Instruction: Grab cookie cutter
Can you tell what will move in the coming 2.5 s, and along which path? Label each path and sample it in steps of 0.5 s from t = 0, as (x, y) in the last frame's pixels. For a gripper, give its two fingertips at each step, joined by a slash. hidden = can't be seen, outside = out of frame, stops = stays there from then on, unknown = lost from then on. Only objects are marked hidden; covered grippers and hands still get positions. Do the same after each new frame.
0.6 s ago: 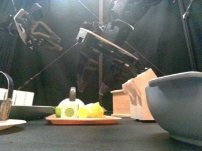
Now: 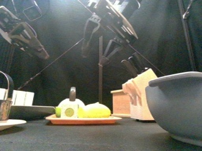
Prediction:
metal cookie cutter with arched handle: (1, 100) (1, 100) (1, 100) (1, 100) (2, 99) (6, 98)
left gripper: (48, 57)/(45, 59) (31, 66)/(31, 68) (14, 74)/(17, 77) (0, 80)/(5, 83) (0, 75)/(3, 78) (0, 73)/(3, 76)
right gripper: (84, 57)/(101, 65) (95, 56)/(109, 64) (106, 55)/(117, 63) (116, 54)/(127, 62) (126, 53)/(136, 59) (130, 50)/(138, 59)

